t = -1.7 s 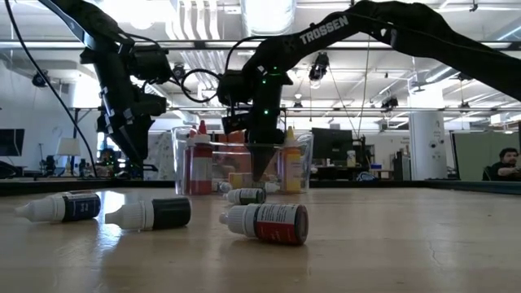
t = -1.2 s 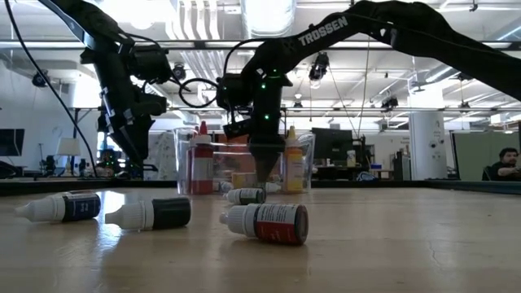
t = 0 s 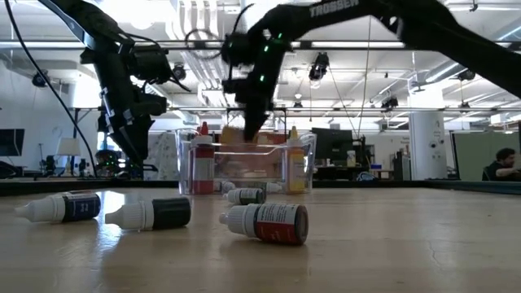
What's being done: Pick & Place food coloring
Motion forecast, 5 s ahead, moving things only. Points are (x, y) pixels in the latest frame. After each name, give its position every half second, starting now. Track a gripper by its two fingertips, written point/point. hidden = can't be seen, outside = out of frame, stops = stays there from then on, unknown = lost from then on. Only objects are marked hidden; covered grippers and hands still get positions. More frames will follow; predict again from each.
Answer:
yellow squeeze bottle: (247, 137) (325, 127) (403, 117) hidden hidden hidden hidden hidden hidden hidden hidden
robot's left gripper: (137, 160)/(144, 159) (139, 159)/(145, 159) (140, 159)/(144, 159) (141, 159)/(145, 159) (146, 157)/(151, 157) stops
robot's right gripper: (247, 142)/(249, 141) (307, 112)/(315, 112) (387, 129)/(396, 128) (496, 85)/(511, 89) outside outside outside (511, 207)/outside (474, 119)/(503, 122) outside outside

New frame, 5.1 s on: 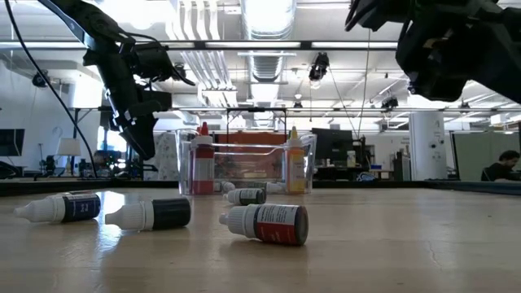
yellow squeeze bottle: hidden hidden hidden hidden hidden (517, 151) (382, 118) (296, 102) (259, 114) (266, 143) (274, 148)
robot's right gripper: outside outside outside outside outside outside (383, 91)/(400, 95) (304, 67)/(316, 72) (256, 103)/(266, 107) (267, 130)/(276, 133) (279, 132)/(289, 134)

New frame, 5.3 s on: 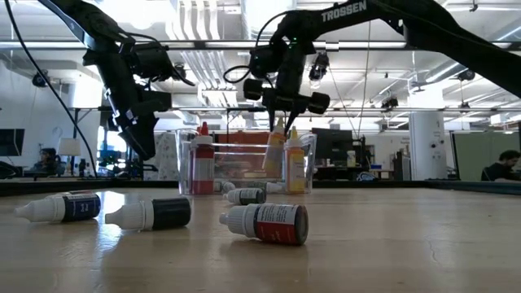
yellow squeeze bottle: (274, 150) (277, 152) (274, 154) (270, 157) (266, 159) (263, 160) (263, 162) stops
robot's right gripper: (273, 131)/(285, 134) (275, 135)/(287, 137) (265, 137)/(276, 140) (272, 144)/(283, 146) (265, 143)/(275, 145) (257, 140)/(266, 142) (260, 143)/(266, 143) (258, 149)/(266, 150) (254, 136)/(264, 137) (235, 116)/(243, 119) (262, 91)/(265, 98)

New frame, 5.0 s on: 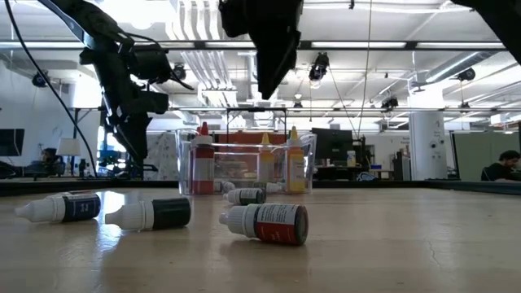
small red-label dropper bottle: (266, 223) (266, 223) (266, 223) (256, 218) (237, 215) (243, 212) (243, 213) (243, 213) (243, 213) (243, 213) (249, 206)
robot's right gripper: (262, 91)/(265, 98) (302, 112)/(300, 125) (281, 181)/(281, 196) (255, 195)/(270, 200) (256, 197)/(270, 198) (269, 181)/(286, 179) (238, 169)/(246, 182) (227, 182)/(242, 184) (228, 219)/(243, 213) (237, 232)/(245, 226) (245, 223)/(249, 221)

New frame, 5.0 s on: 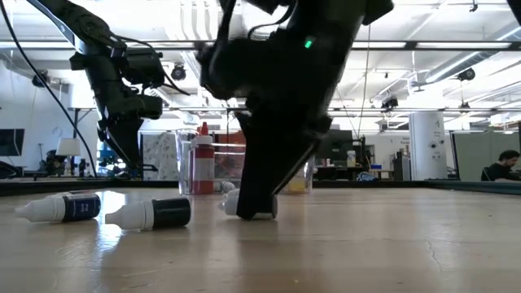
small red-label dropper bottle: (249, 206) (246, 190) stops
small green-label dropper bottle: (246, 196) (195, 194) (187, 196) (192, 198) (196, 199) stops
robot's left gripper: (134, 166)/(136, 164) (134, 166)/(136, 164) (135, 163)/(137, 158) (102, 117)/(97, 106) outside/(4, 110) outside outside (30, 190)/(35, 189) (208, 63)/(210, 59) (221, 38)/(229, 23) (162, 90)/(166, 74)
robot's right gripper: (245, 223)/(249, 221) (244, 96)/(251, 96) (234, 99)/(247, 107) (269, 69)/(279, 75) (270, 70)/(279, 76) (271, 72)/(280, 78) (272, 74)/(282, 78) (273, 75)/(283, 78) (277, 75)/(287, 77) (289, 82)/(300, 81) (267, 96)/(267, 102)

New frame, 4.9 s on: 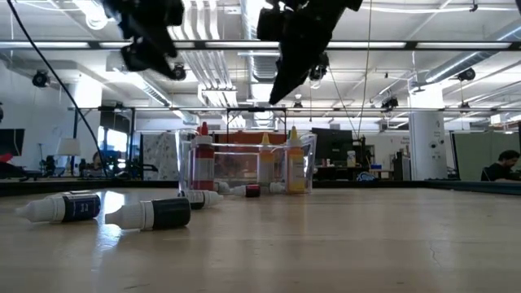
small dark red dropper bottle: (70, 200) (70, 200) (70, 200) (84, 200) (111, 199) (124, 197) (138, 195) hidden hidden hidden (243, 187)
robot's left gripper: (177, 75)/(180, 59) (91, 169)/(118, 153) (79, 198)/(112, 186) (40, 217)/(67, 216) (108, 205)/(109, 205) (147, 157)/(157, 154) (129, 191)/(146, 187) (148, 199)/(152, 198) (232, 61)/(235, 59) (239, 25)/(246, 16) (158, 76)/(163, 68)
robot's right gripper: (275, 97)/(273, 103) (269, 102)/(273, 109) (274, 105)/(276, 111) (277, 110)/(279, 115) (290, 123)/(292, 128) (290, 108)/(294, 112) (296, 118)/(301, 121) (297, 119)/(302, 123) (297, 119)/(303, 122) (301, 104)/(307, 107) (281, 113)/(272, 119)

